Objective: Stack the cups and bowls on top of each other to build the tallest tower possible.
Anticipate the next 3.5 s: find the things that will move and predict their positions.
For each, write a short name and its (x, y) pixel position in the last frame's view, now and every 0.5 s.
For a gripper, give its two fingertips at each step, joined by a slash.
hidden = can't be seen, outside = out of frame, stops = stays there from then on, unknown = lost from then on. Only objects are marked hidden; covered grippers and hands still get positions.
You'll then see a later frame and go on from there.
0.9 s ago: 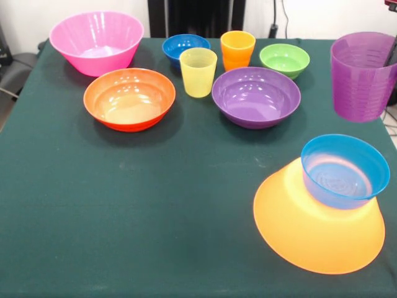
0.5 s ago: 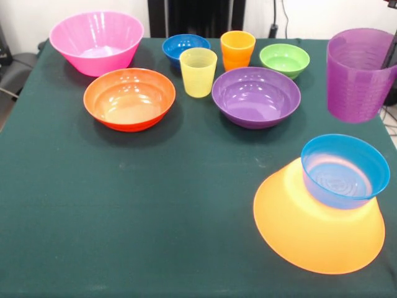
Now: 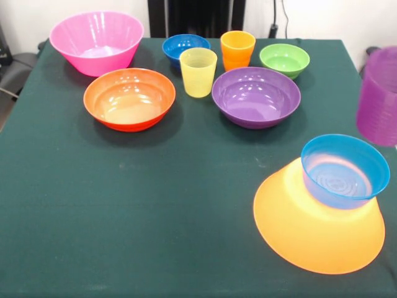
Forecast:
purple translucent cup: (388, 96) (395, 116) (396, 129) (396, 132) (383, 134) (362, 134) (351, 130) (342, 132)
robot gripper: outside outside outside outside outside (388, 139)/(396, 145) (373, 134)/(387, 141) (362, 135)/(377, 142)

